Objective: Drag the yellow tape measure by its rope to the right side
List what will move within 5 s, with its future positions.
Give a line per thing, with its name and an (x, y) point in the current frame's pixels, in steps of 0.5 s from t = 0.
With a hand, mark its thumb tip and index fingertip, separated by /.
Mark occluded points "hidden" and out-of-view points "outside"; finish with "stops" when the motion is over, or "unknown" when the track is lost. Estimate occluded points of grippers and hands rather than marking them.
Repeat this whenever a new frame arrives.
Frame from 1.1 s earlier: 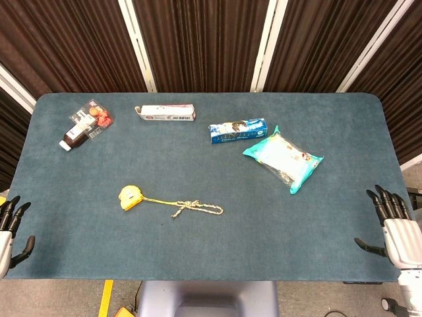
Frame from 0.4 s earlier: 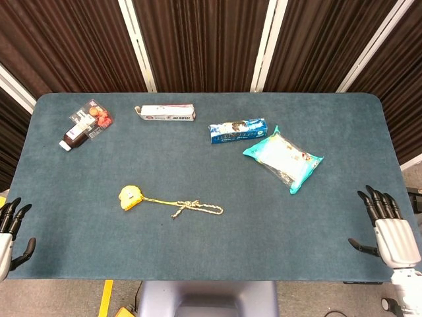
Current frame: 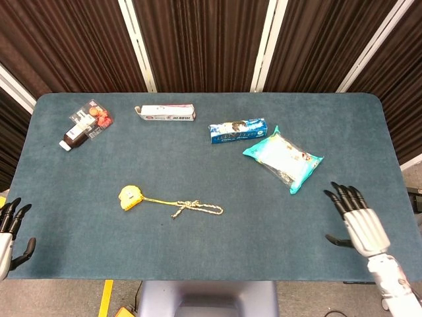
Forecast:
yellow tape measure: (131, 197) (131, 197) (131, 197) (131, 197) (131, 197) (131, 197) (131, 197) (132, 197) (142, 199) (160, 202) (194, 204)
knotted beige rope: (196, 208) (196, 208) (196, 208) (196, 208) (196, 208) (196, 208) (197, 209) (199, 210) (210, 207) (230, 204) (265, 201)
left robot hand: (34, 238)/(31, 205) (31, 238)/(28, 204) (31, 238)/(28, 204) (27, 238)/(24, 204) (25, 237)/(21, 205) stops
right robot hand: (326, 236)/(324, 191) (275, 226)/(260, 189) (244, 230)/(227, 197) (233, 227)/(218, 200) (224, 223)/(213, 202) (222, 223)/(214, 208) (221, 220)/(216, 213) (223, 219)/(219, 213) (235, 213)/(233, 207) (255, 208)/(252, 202) (289, 205)/(287, 199)

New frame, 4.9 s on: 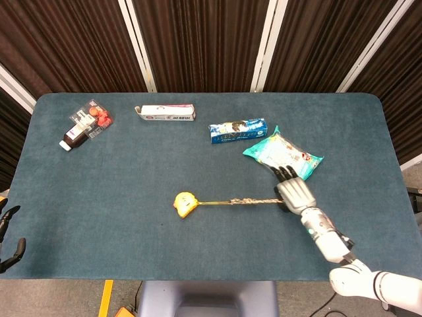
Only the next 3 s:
yellow tape measure: (185, 204) (229, 206) (276, 207) (288, 207) stops
knotted beige rope: (256, 201) (301, 200) (351, 200) (349, 208) (324, 201) (319, 198) (318, 197)
right robot hand: (280, 205)/(278, 199) (326, 204)/(325, 197) (377, 204)/(378, 197) (358, 207)/(361, 171) (298, 201)/(292, 157) (299, 209)/(296, 162) (348, 230)/(357, 182)

